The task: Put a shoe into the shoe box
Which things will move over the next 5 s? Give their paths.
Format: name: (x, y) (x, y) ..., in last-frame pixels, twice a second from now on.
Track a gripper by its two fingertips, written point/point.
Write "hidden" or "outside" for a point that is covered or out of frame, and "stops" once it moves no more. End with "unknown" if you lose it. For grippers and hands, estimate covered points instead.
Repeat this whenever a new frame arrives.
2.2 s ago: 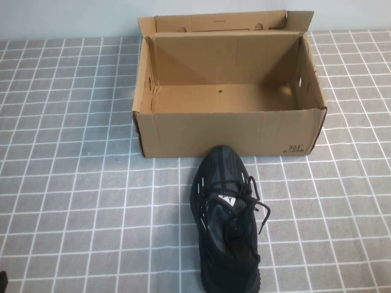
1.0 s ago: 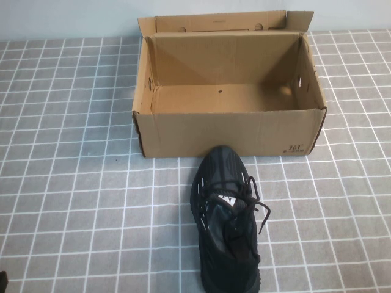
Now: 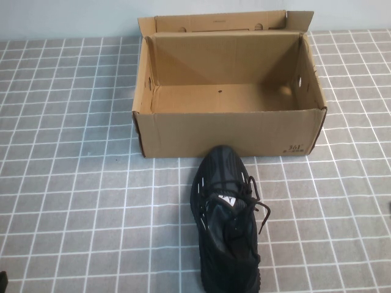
black sneaker: (226, 221) (226, 221) (226, 221) (226, 221) (227, 219) (231, 208) (235, 186) (235, 141) (231, 128) (231, 111) (231, 95)
robot's left gripper: outside outside outside outside outside outside outside outside outside outside (169, 98)/(169, 99)
robot's right gripper: outside (256, 221)/(261, 209) (214, 216)/(225, 192) (221, 203)/(232, 181) (225, 203)/(234, 187) (236, 199)/(236, 198) (248, 119)/(248, 118) (249, 89)/(250, 88) (236, 63)/(237, 62) (227, 40)/(228, 39) (245, 40)/(245, 39)

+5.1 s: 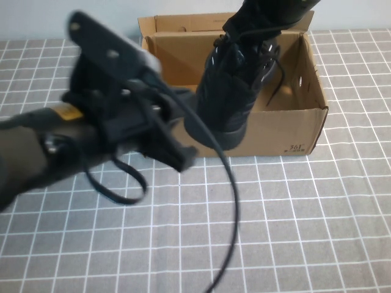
black sneaker: (231, 92) (231, 92) (231, 92) (237, 81) (239, 76) (235, 80) (233, 82) (237, 62) (236, 32) (233, 43) (230, 53)
robot's left gripper: (191, 95)/(191, 95) (185, 80)/(225, 114) (198, 85)/(237, 117) (207, 79)/(238, 104) (210, 75)/(227, 88) (216, 77)/(218, 79) (222, 83)/(224, 84) (197, 33)/(198, 34) (213, 8)/(214, 9) (199, 18)/(199, 19) (207, 45)/(208, 46)
robot's right gripper: (245, 40)/(245, 39) (245, 39)/(245, 39) (244, 39)/(245, 39) (244, 39)/(245, 39) (244, 39)/(245, 39) (241, 39)/(241, 38) (230, 39)/(247, 31) outside outside outside outside

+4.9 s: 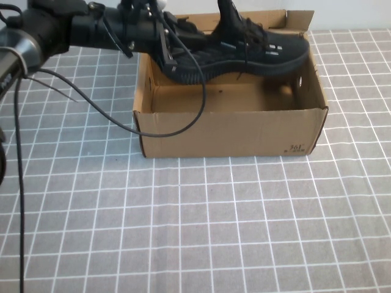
black sneaker: (231, 52) (228, 58) (225, 63) (224, 68) (226, 72) (228, 76) (225, 83) (221, 92) stops
robot's left gripper: (207, 42)/(207, 43) (206, 57)/(207, 58) (201, 55)/(201, 56) (198, 54)/(198, 55) (207, 51)/(207, 52) (206, 65)/(207, 66) (202, 56)/(207, 67) (186, 31)/(202, 33) (179, 48)/(196, 52) (170, 73)/(186, 77) (172, 78)/(177, 79)

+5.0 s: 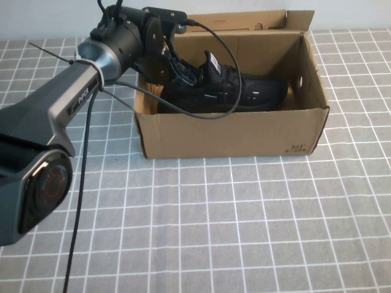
robot's left gripper: (172, 78)/(177, 79) (180, 59)/(180, 59) (171, 55)/(190, 62) (150, 11)/(176, 20) outside (51, 11)/(51, 11) outside (34, 261)/(34, 261) (42, 289)/(43, 289) stops

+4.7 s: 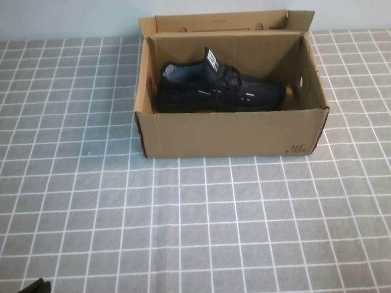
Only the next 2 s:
robot's left gripper: (43, 289)/(43, 289) (42, 289)/(42, 289) (42, 289)/(42, 289) (5, 258)/(5, 258) outside

